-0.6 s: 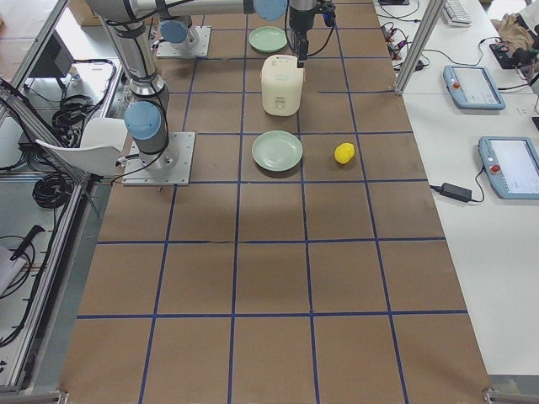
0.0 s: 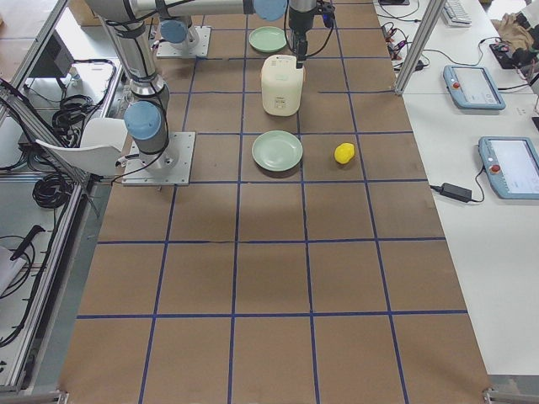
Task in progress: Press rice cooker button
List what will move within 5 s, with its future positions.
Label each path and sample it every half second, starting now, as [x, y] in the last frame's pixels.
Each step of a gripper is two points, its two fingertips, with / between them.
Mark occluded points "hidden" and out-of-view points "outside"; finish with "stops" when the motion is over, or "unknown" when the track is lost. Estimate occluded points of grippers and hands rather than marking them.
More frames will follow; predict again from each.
black robot gripper: [298, 68]/[300, 68] [297, 68]/[299, 68] [296, 68]/[298, 68] [294, 65]/[296, 65] [292, 59]/[293, 59] [286, 59]/[288, 59] [283, 64]/[285, 64] [282, 68]/[283, 68] [281, 71]/[283, 71] [281, 75]/[282, 75] [280, 77]/[282, 77]

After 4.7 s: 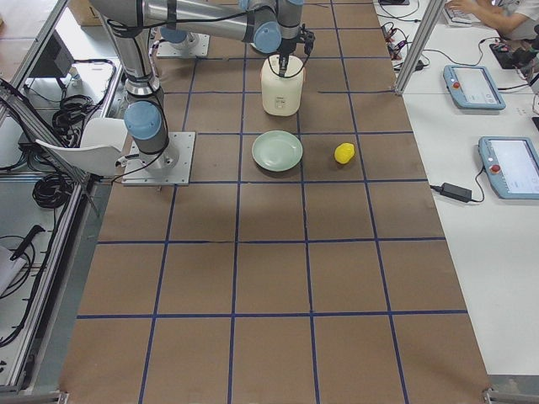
cream rice cooker lid: [282, 68] [282, 68] [282, 68] [282, 68] [282, 67] [283, 52] [284, 38] stops
black robot gripper: [280, 77]/[282, 77] [280, 77]/[282, 77] [280, 78]/[282, 78] [280, 78]/[282, 78] [283, 73]/[285, 73] [290, 66]/[292, 66] [296, 60]/[298, 60] stops

